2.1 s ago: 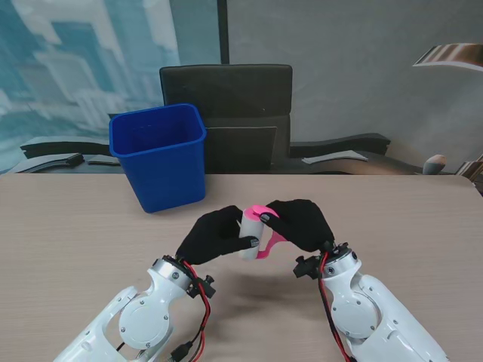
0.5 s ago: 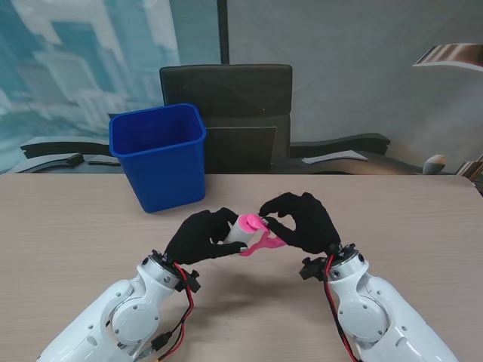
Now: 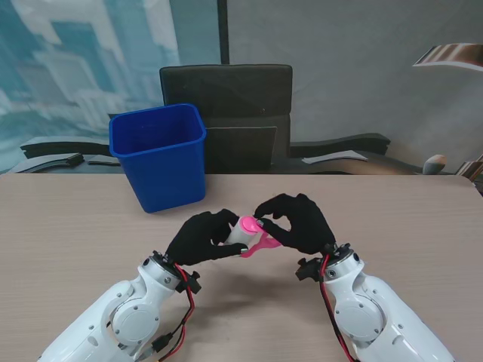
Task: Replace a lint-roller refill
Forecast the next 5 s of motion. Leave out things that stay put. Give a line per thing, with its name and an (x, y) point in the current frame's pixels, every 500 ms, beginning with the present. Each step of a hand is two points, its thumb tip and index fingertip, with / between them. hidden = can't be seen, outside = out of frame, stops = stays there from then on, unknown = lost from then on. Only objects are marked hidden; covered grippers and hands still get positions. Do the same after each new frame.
pink lint roller with white roll: (257, 237) (256, 241) (256, 233) (264, 232) (267, 232) (283, 236) (300, 242) (313, 253) (319, 256) (362, 256) (359, 257)
left black-gloved robot hand: (246, 250)/(240, 219) (245, 248)/(239, 219) (248, 245)/(240, 215) (254, 244)/(244, 216) (256, 244)/(245, 216) (243, 239)/(237, 217) (227, 234)/(227, 218) (218, 235)/(217, 225) stops
right black-gloved robot hand: (258, 222)/(255, 216) (268, 220)/(266, 207) (271, 248)/(261, 211) (272, 241)/(258, 207) (279, 237)/(268, 207) (297, 239)/(287, 216) (316, 243)/(307, 225) (326, 254)/(318, 239) (332, 255)/(324, 241) (378, 258)/(371, 243) (375, 257)/(367, 242)

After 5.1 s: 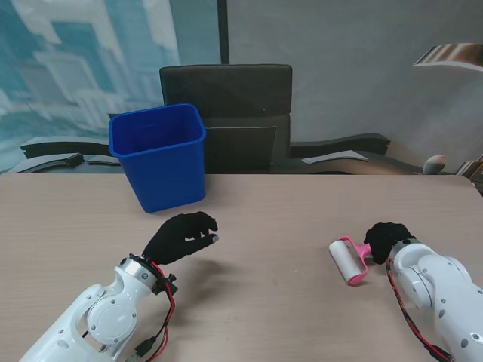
pink lint roller with white roll: (357, 257) (315, 265) (327, 259) (377, 259) (349, 262) (310, 264) (340, 257) (341, 258) (343, 258) (313, 259) (331, 241)
right black-gloved robot hand: (373, 256)/(365, 241) (329, 260)/(320, 247) (342, 255)/(334, 241) (395, 260)/(389, 244) (365, 259)/(358, 244) (324, 259)/(315, 244) (355, 255)/(348, 239) (357, 256)/(349, 240) (358, 256)/(350, 241) (328, 256)/(320, 241) (346, 241)/(340, 225)

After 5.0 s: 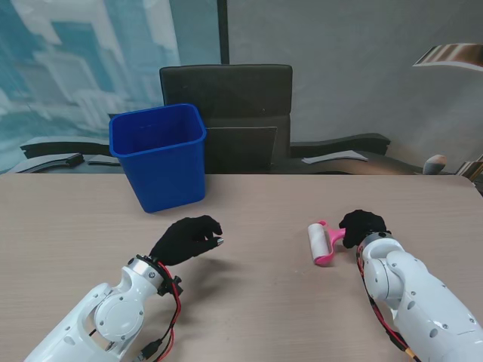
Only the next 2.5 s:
left black-gloved robot hand: (223, 241)/(221, 233) (223, 241)/(222, 233) (223, 241)/(223, 233) (222, 241)/(223, 230) (220, 242)/(221, 217) (220, 244)/(220, 212)
right black-gloved robot hand: (346, 241)/(340, 225) (350, 244)/(345, 225) (354, 255)/(348, 229) (331, 234)/(328, 206) (289, 233)/(286, 205) (269, 237)/(265, 211)

